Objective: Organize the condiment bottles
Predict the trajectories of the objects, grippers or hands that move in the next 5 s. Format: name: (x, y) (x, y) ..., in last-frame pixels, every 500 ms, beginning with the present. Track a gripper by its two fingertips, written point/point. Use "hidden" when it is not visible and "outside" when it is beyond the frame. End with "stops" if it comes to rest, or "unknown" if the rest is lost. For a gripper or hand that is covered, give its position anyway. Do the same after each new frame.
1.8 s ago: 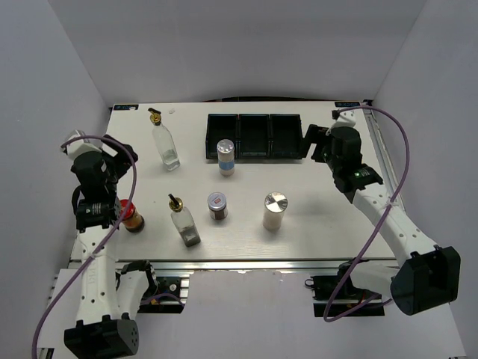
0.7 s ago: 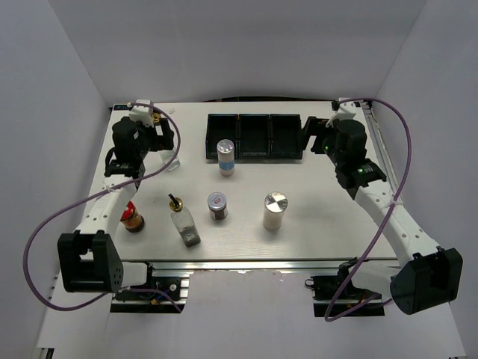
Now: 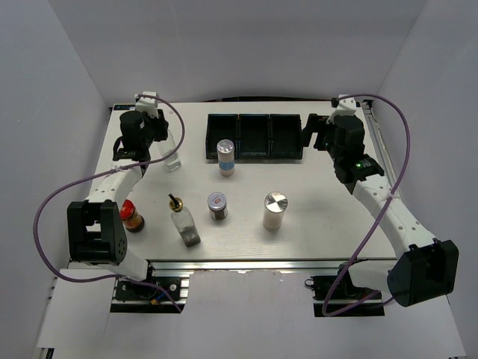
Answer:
clear glass bottle with gold spout: (165, 143) (177, 112) (205, 95) (223, 96) (222, 104) (219, 110) stops
robot's left gripper: (159, 122)/(168, 123) (162, 99)/(171, 100) (201, 56)/(211, 58) (223, 74)/(231, 77) (219, 78)/(228, 81) (219, 90)/(227, 94) (212, 85)/(233, 94) (202, 82)/(225, 89) (165, 123)/(193, 121) (136, 169)/(163, 157) (129, 172)/(153, 155)
robot's right gripper: (304, 130)/(329, 131) (308, 129)/(334, 130) (311, 131)/(336, 132) (313, 131)/(338, 133) (314, 132)/(339, 133) (316, 133)/(341, 134) (317, 133)/(343, 134) (316, 135)/(341, 136) (312, 134)/(337, 134) (252, 175)/(268, 155) (191, 215)/(194, 187)

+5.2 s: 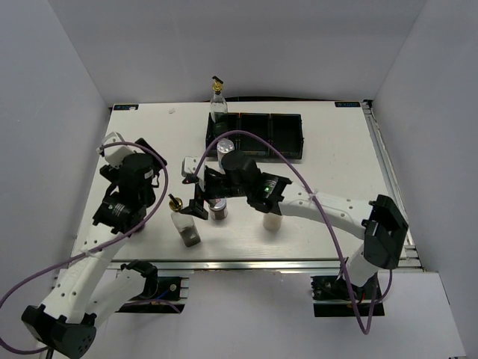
glass spout bottle with dark contents: (184, 222) (184, 222) (182, 212) (185, 135) (205, 118) (215, 113) (216, 117) (216, 120) stops
robot's left gripper: (128, 168)/(151, 151) (126, 166)/(146, 148) (119, 163)/(139, 145) (118, 164)/(138, 146) (118, 161)/(138, 143) (121, 159)/(142, 142) (121, 158)/(142, 142) (122, 159)/(143, 143) (124, 159)/(145, 143) (125, 159)/(146, 144) (128, 160)/(150, 145)
robot's right gripper: (179, 211)/(181, 184) (170, 216)/(171, 198) (169, 207)/(170, 198) (177, 118)/(182, 110) (202, 97)/(208, 91) (210, 97)/(215, 91) (209, 105)/(213, 98) (209, 115)/(215, 106) (211, 119)/(225, 102) (243, 138)/(263, 126) (260, 200)/(281, 188)

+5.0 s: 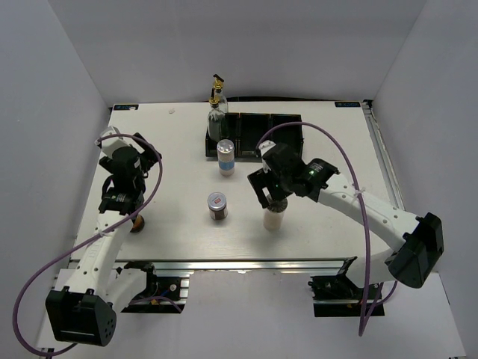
white shaker with silver lid: (274, 211) (274, 211) (264, 162) (259, 119) (258, 117) (258, 120) (258, 120) (258, 120) (258, 120) hidden hidden
shaker with blue label: (226, 157) (226, 157) (226, 157) (226, 157) (226, 157) (226, 157) (226, 157) (226, 157) (226, 157) (239, 145) (253, 132)
robot's right gripper: (260, 200)/(281, 188) (268, 210)/(286, 199) (256, 160)/(275, 151) (250, 119)/(268, 112) (250, 114)/(267, 108) (246, 110)/(266, 102) (245, 104)/(266, 91) (214, 156)/(231, 141) (214, 152)/(230, 141) (222, 149)/(237, 139) (243, 124)/(258, 116)

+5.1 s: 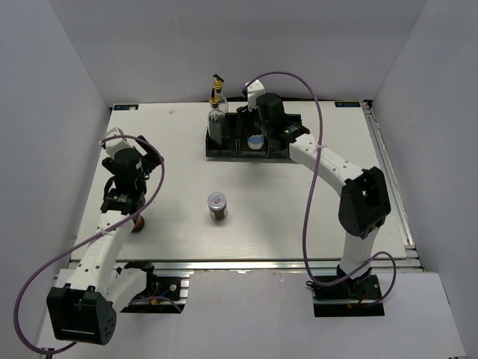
sauce jar with red lid: (130, 215) (130, 215) (130, 215) (130, 215) (130, 215) (130, 215) (136, 212) (148, 199) (182, 165) (222, 157) (231, 157)
robot's left gripper: (131, 162)/(153, 149) (133, 162)/(155, 149) (137, 170)/(158, 155) (116, 189)/(137, 169) (114, 216)/(135, 196) (113, 218)/(132, 198) (116, 216)/(130, 201) (133, 198)/(151, 187) (171, 160)/(191, 156) (214, 143)/(234, 143) (218, 145)/(239, 146)
robot's right gripper: (245, 123)/(260, 115) (248, 122)/(262, 115) (245, 127)/(265, 120) (248, 114)/(270, 106) (270, 128)/(295, 122) (279, 133)/(304, 128) (287, 131)/(313, 128) (267, 147)/(288, 133) (238, 173)/(246, 151) (228, 170)/(236, 149) (223, 163)/(230, 144)

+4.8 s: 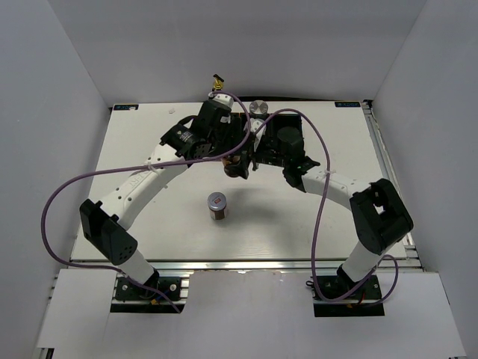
sauce jar with red lid: (231, 158) (232, 156) (233, 154) (257, 145) (291, 126) (289, 117) (288, 114) (286, 115) (286, 116) (286, 120) (287, 121)
robot's left gripper: (219, 146)/(240, 147) (219, 144)/(241, 145) (216, 140)/(243, 140) (204, 126)/(232, 122) (163, 146)/(187, 134) (159, 144)/(183, 131) (160, 144)/(184, 132) stops
robot's right gripper: (224, 166)/(232, 146) (221, 158)/(229, 141) (221, 155)/(228, 142) (243, 150)/(252, 140) (282, 122)/(294, 116) (280, 113)/(294, 109) (280, 108)/(293, 105) (278, 110)/(291, 106) (277, 111)/(291, 107) (276, 110)/(293, 105) (277, 103)/(296, 97)

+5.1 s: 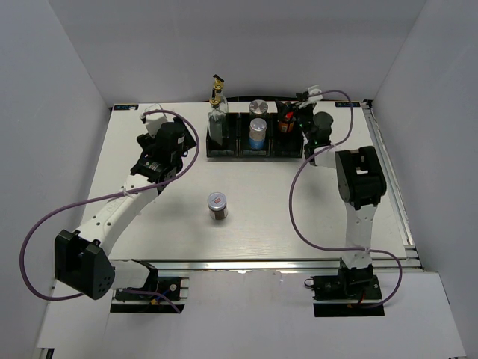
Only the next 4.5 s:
small brown jar with white lid: (217, 206) (217, 206) (217, 206) (217, 206) (219, 204) (258, 170) (290, 142) (291, 135) (289, 139) (289, 139)
robot's left gripper: (160, 146)/(184, 135) (162, 154)/(185, 143) (155, 166)/(178, 154) (152, 171)/(174, 159) (150, 172)/(172, 159) (150, 172)/(172, 159) (148, 172)/(170, 159) (146, 172)/(169, 159) stops
robot's right gripper: (277, 100)/(296, 93) (279, 101)/(301, 94) (232, 199)/(244, 179) (223, 223)/(231, 202) (212, 208)/(220, 193) (239, 177)/(253, 165) (282, 140)/(299, 135) (280, 130)/(296, 126) (278, 135)/(298, 130) (299, 114)/(324, 115)

